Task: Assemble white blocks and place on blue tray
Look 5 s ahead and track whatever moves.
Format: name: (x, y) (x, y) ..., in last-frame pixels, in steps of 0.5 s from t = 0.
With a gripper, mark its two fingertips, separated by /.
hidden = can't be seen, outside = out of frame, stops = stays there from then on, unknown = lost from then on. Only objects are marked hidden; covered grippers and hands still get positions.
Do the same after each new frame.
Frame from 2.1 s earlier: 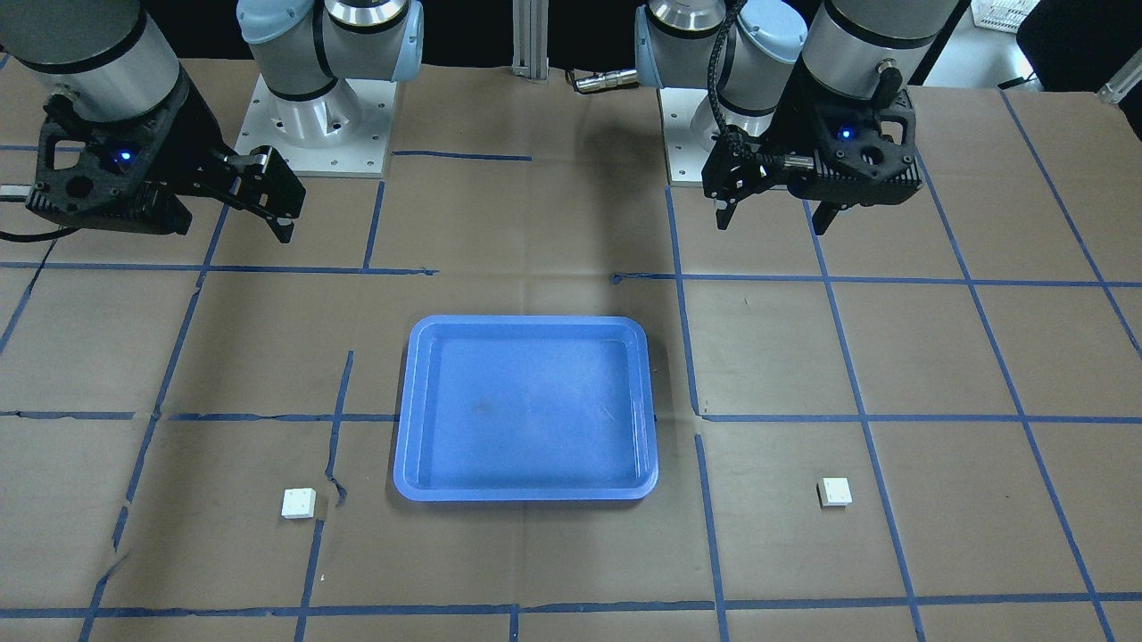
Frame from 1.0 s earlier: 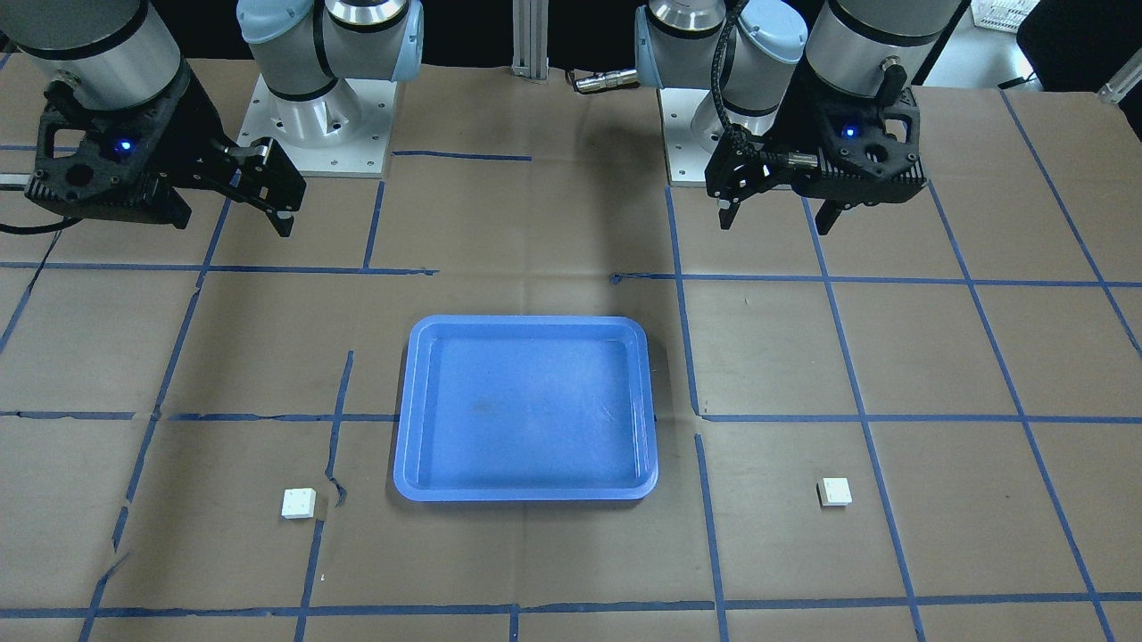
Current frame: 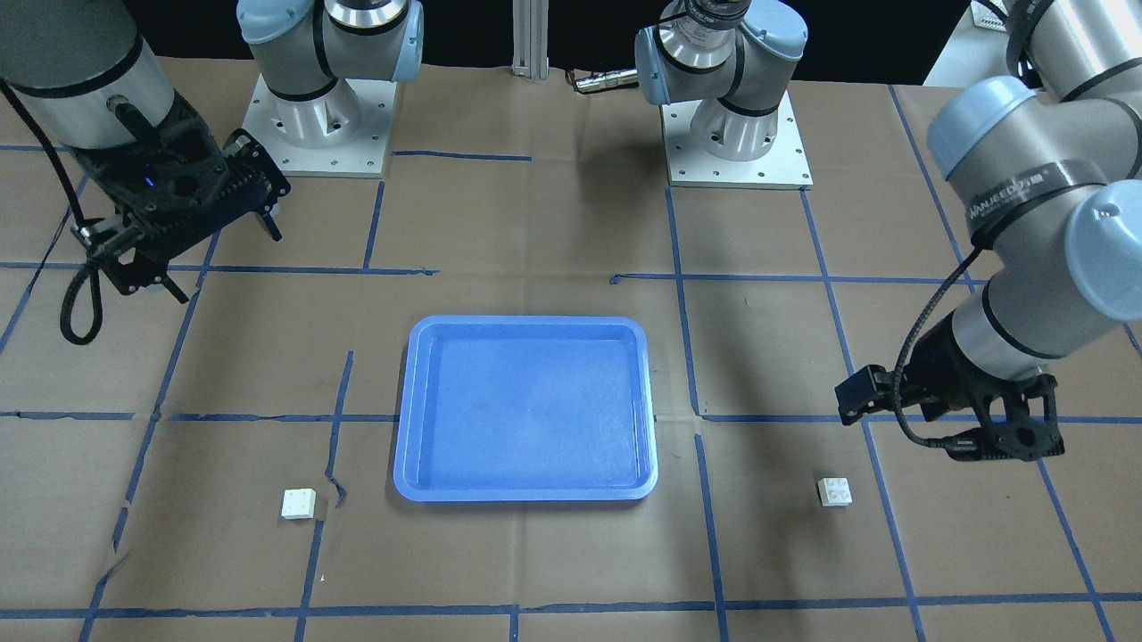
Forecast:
white block: (833, 492) (833, 492) (833, 492) (813, 487) (791, 482) (773, 478) hidden hidden hidden hidden hidden
white block: (298, 505) (298, 505) (298, 505) (298, 505) (298, 505) (298, 505) (298, 505) (298, 505) (298, 505) (288, 508) (275, 510)
robot's left gripper: (916, 412)/(841, 415) (888, 487)/(821, 490) (863, 494)/(800, 494) (850, 499)/(801, 497) (841, 498)/(816, 496) (750, 480)/(723, 476) (616, 439)/(589, 436) (564, 412)/(540, 404) (558, 423)/(544, 402) (546, 437)/(540, 413) (531, 421)/(528, 397)
robot's right gripper: (274, 238)/(188, 293) (237, 287)/(192, 367) (201, 345)/(175, 431) (219, 409)/(201, 493) (256, 458)/(246, 537) (288, 467)/(278, 539) (299, 468)/(291, 537) (300, 473)/(294, 535) (302, 490)/(299, 524) (299, 496)/(297, 523) (280, 496)/(275, 525)

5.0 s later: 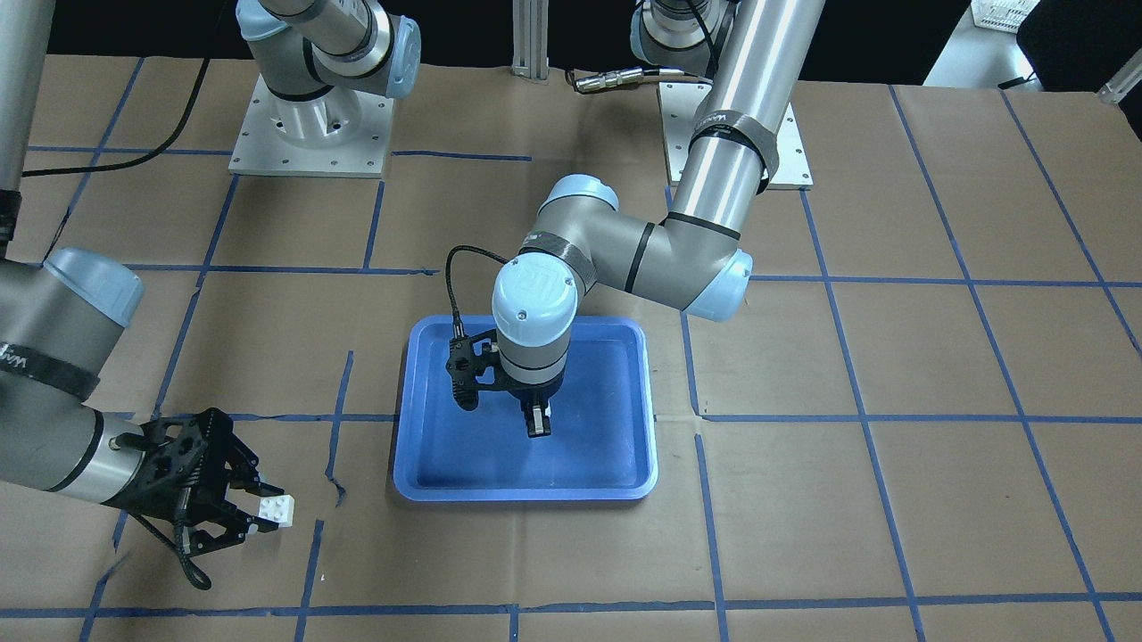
white block: (275, 512) (292, 474) (309, 435) (339, 407) (409, 409) (478, 412) (495, 412) (502, 412) (509, 412) stops
robot's left gripper: (532, 422)/(528, 398) (528, 427)/(523, 385) (541, 421)/(529, 361) (603, 346)/(576, 285) (664, 302)/(601, 258) (755, 262)/(669, 244) (810, 231)/(722, 226) (821, 223)/(731, 218) (824, 231)/(734, 227) stops
robot's right gripper: (280, 497)/(276, 525) (279, 460)/(271, 489) (301, 409)/(292, 436) (348, 395)/(340, 422) (436, 401)/(430, 426) (490, 400)/(487, 423) (500, 410)/(496, 432) (512, 406)/(509, 427) (512, 401)/(509, 423) stops

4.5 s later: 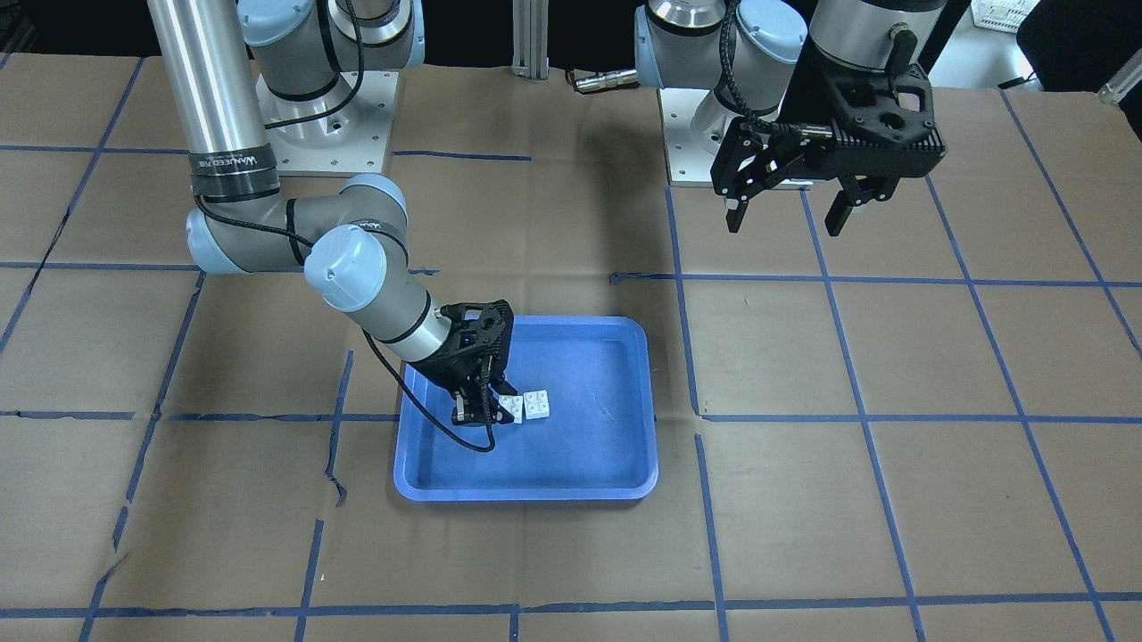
robot's right gripper: (513, 398)/(510, 420) (518, 395)/(515, 417) (520, 395)/(516, 416) (519, 395)/(516, 416) (519, 393)/(515, 414) (520, 392)/(517, 413) (522, 391)/(519, 412) (522, 388)/(518, 415) (522, 386)/(517, 417) (514, 365)/(501, 422) (480, 344)/(454, 408)

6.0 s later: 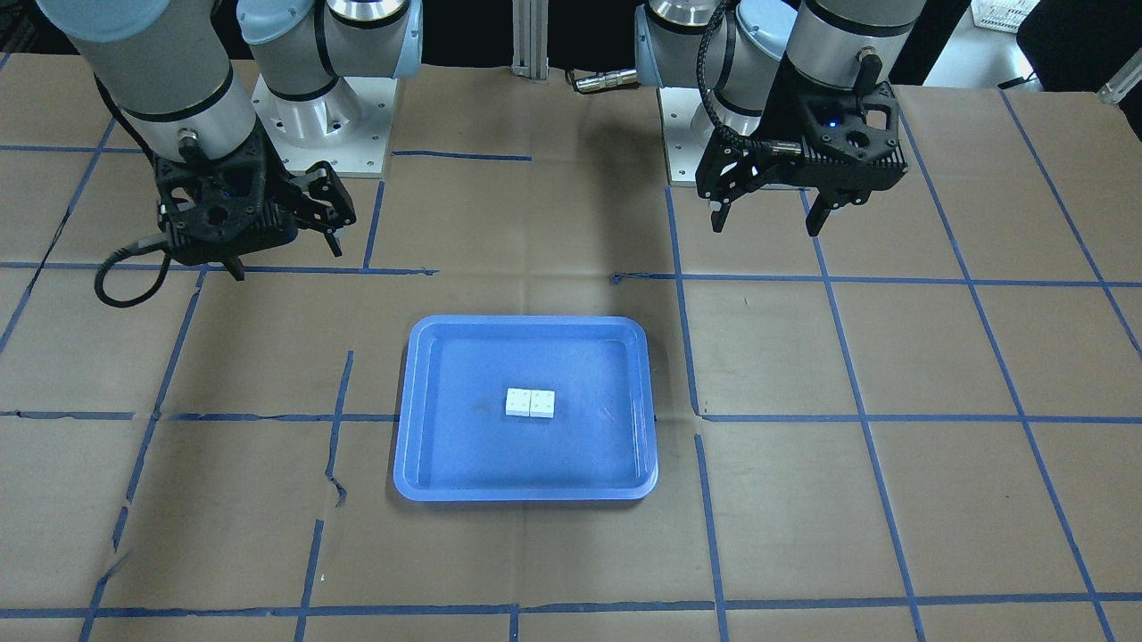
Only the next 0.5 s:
robot's right gripper: (339, 254)/(251, 276) (324, 237)/(230, 241)

